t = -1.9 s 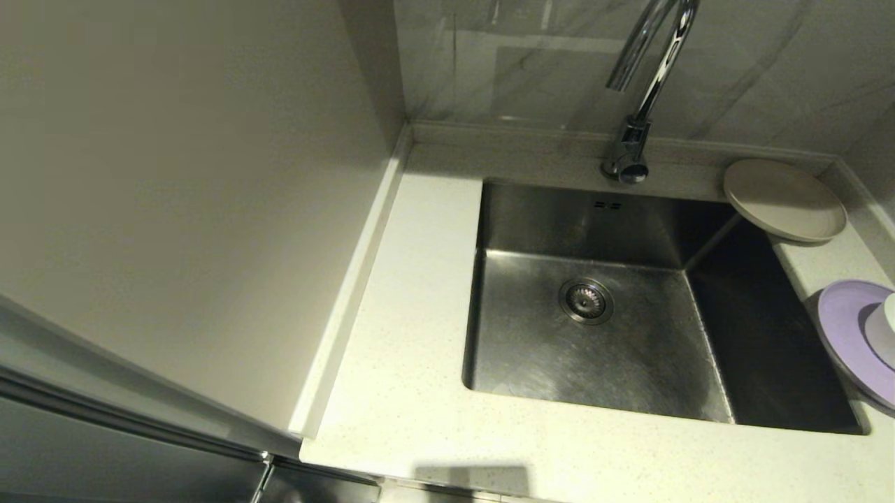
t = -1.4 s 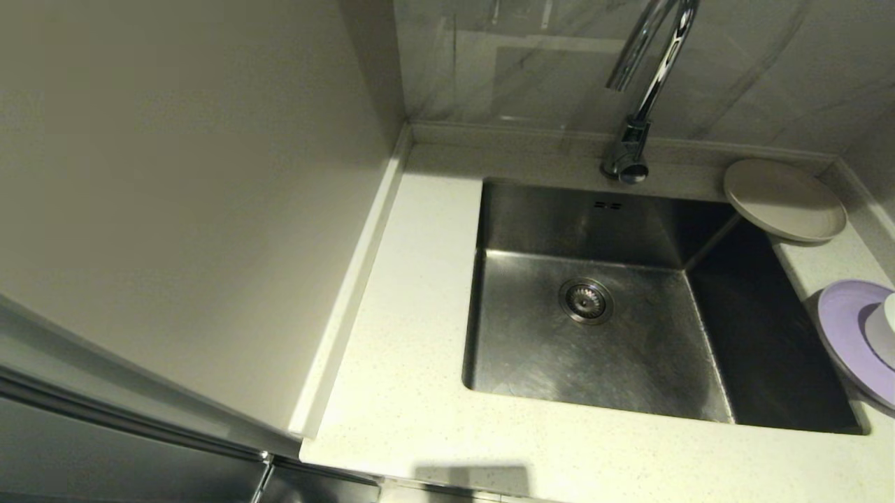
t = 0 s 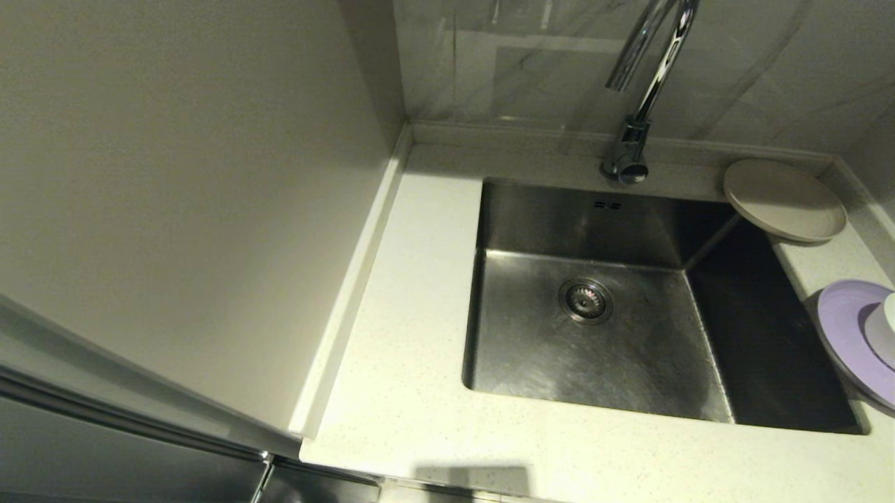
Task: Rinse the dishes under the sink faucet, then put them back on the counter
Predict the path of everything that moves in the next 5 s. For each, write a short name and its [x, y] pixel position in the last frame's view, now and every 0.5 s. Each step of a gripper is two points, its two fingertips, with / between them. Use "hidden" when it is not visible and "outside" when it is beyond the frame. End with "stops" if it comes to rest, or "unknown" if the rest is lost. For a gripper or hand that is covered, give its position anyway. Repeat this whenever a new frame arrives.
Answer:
beige plate: [786, 200] [786, 200] [786, 200] [786, 200] [786, 200] [786, 200] [791, 201] [799, 203] [797, 202] [784, 187] [755, 221]
robot's right gripper: outside outside outside [877, 216]/[879, 216] [800, 212]/[811, 207] [765, 229]/[805, 209] [745, 240]/[790, 215] [749, 232]/[774, 217] [751, 219]/[752, 218] [739, 196]/[741, 195] [721, 236]/[722, 235]

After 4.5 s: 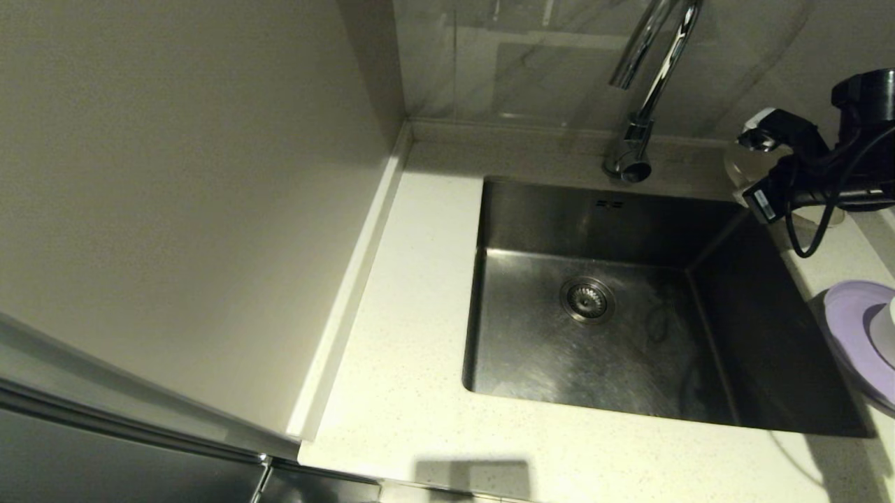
beige plate: [783, 186] [754, 224] [730, 281] [704, 285] [684, 291] [666, 298] [653, 301] stops
robot's right gripper: [739, 197]/[740, 196] [720, 240]/[721, 239] [704, 304]/[705, 303] [666, 310]/[667, 308] [657, 316]/[658, 315] [649, 331]/[660, 318] [643, 327]/[667, 301] [678, 285]/[717, 249] [784, 275]/[842, 242] [881, 291]/outside outside

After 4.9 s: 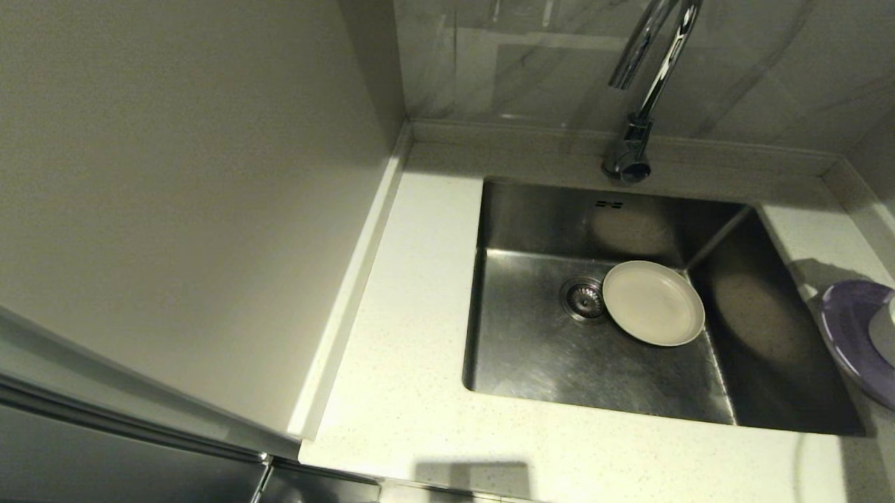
white bowl: [889, 331] [889, 331] [889, 331] [889, 331] hidden [894, 326] hidden hidden hidden [860, 293] [781, 280]
robot's right gripper: outside [889, 313]/outside [877, 324]/outside [865, 337]/outside [885, 337]/outside outside outside outside outside [856, 332]/[858, 331] [763, 312]/[764, 311]

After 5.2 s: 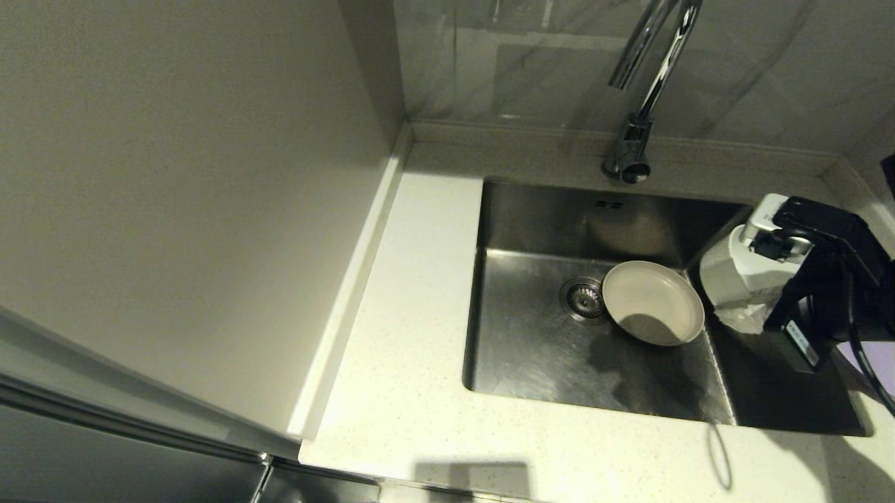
white bowl: [741, 274] [686, 291] [633, 306] [598, 307] [563, 307] [541, 307] hidden [573, 296] stops
robot's right gripper: [723, 312]/[724, 310] [639, 352]/[639, 350] [618, 350]/[619, 348] [544, 331]/[545, 330] [510, 321]/[512, 319] [503, 314]/[504, 313] [526, 305]/[527, 304] [546, 296]/[547, 295] [550, 308]/[551, 307] [546, 316]/[558, 302] [545, 301]/[570, 275]

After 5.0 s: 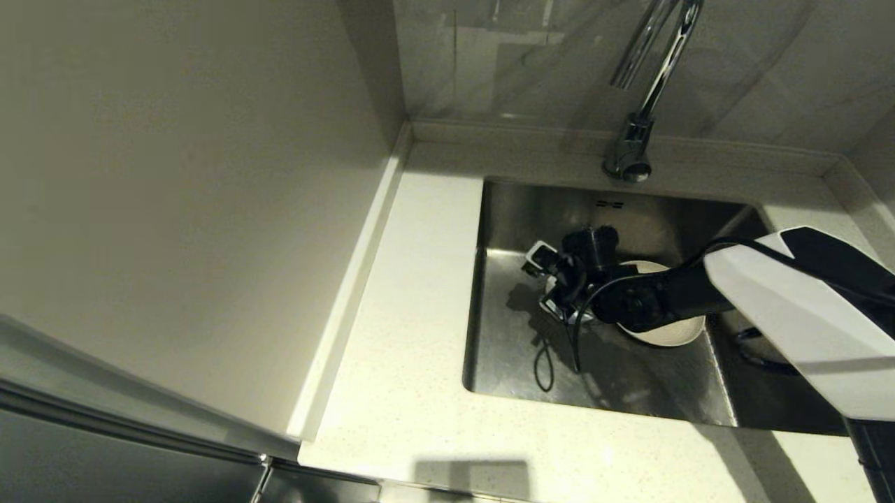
robot's right gripper: [545, 301]/[570, 275] [573, 269]/[607, 236] [653, 257]/[683, 232] [767, 285]/[768, 284] [844, 297]/[845, 297] [857, 297]/[859, 296] [829, 303]/[871, 294] [813, 320]/[874, 307] [795, 322]/[860, 306] [788, 318]/[855, 302] [798, 308]/[836, 299]

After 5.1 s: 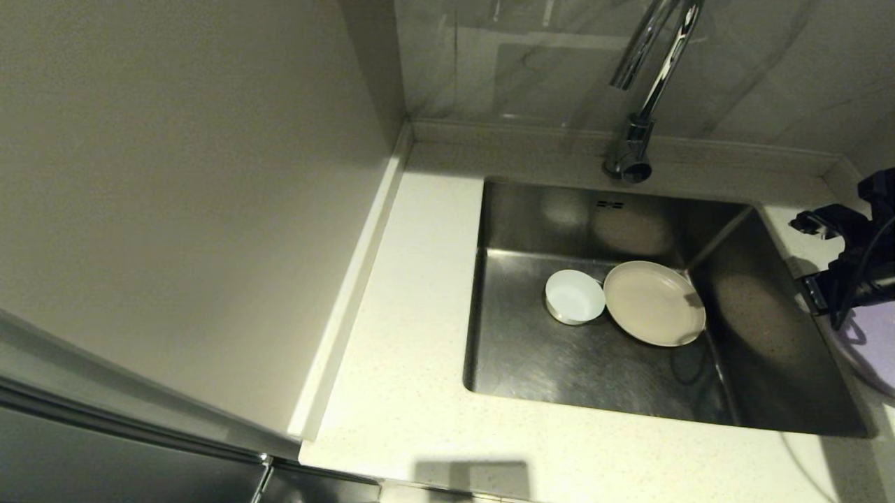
purple plate: [881, 334] [876, 305] [849, 291] [810, 286] [772, 281] [724, 283] [675, 284] [636, 291] [606, 297] [591, 293] [585, 285]
robot's right gripper: [806, 305]/[828, 300] [822, 298]/[826, 297] [824, 292]/[827, 291] [773, 285]/[776, 284] [731, 312]/[733, 310] [694, 307]/[696, 305] [631, 307]/[633, 305] [593, 323]/[595, 322] [560, 332]/[561, 330] [540, 315]/[541, 313] [540, 301]/[541, 300]

